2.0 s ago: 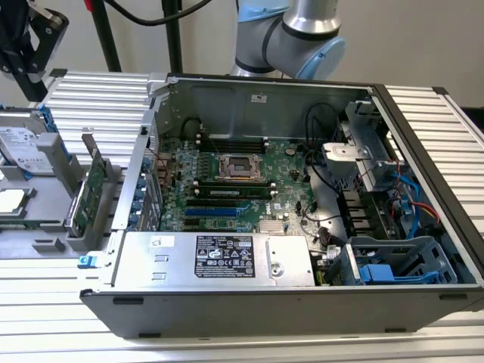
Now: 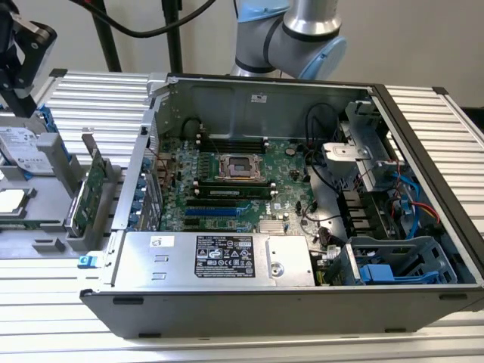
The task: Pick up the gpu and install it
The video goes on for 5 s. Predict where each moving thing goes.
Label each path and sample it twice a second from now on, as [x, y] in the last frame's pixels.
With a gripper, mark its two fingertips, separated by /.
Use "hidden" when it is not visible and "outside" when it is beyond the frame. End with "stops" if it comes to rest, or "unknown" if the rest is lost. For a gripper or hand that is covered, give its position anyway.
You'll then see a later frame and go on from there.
gripper: [27, 108]/[27, 108] [23, 110]/[23, 110] [20, 112]/[20, 112] [17, 114]/[17, 114] [13, 115]/[13, 115] [9, 115]/[9, 115] [8, 116]/[8, 116] [8, 116]/[8, 116] [7, 116]/[7, 116] [7, 116]/[7, 116] [42, 109]/outside

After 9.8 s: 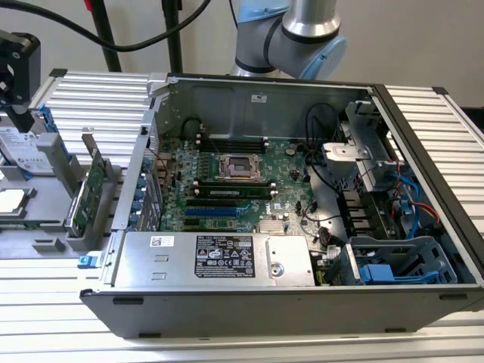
gripper: [46, 115]/outside [46, 117]/outside [47, 119]/outside [48, 120]/outside [48, 120]/outside [48, 121]/outside [49, 122]/outside [50, 124]/outside [51, 126]/outside stops

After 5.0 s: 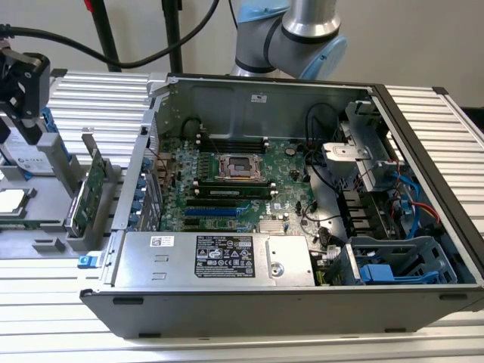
gripper: [53, 129]/outside [54, 130]/outside [55, 131]/outside [56, 132]/outside [56, 133]/outside [57, 134]/outside [57, 136]/outside [58, 137]/outside [59, 139]/outside stops

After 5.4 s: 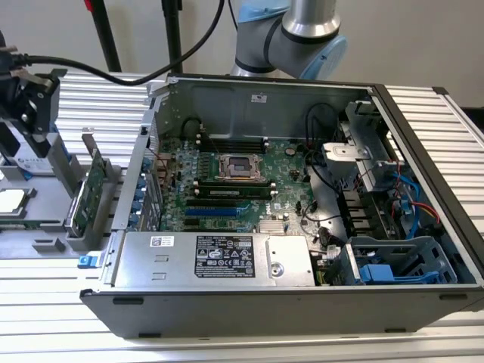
gripper: [61, 142]/outside [62, 144]/outside [62, 145]/outside [63, 146]/outside [64, 148]/outside [64, 149]/outside [65, 150]/outside stops

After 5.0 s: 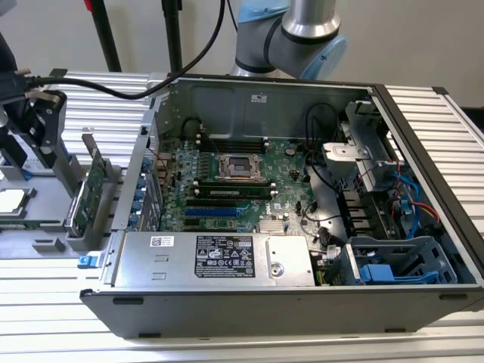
gripper: [67, 154]/outside [67, 155]/outside [68, 156]/outside [69, 158]/outside [69, 160]/outside [70, 161]/outside [71, 163]/outside [72, 164]/outside [72, 165]/[1, 164] stops

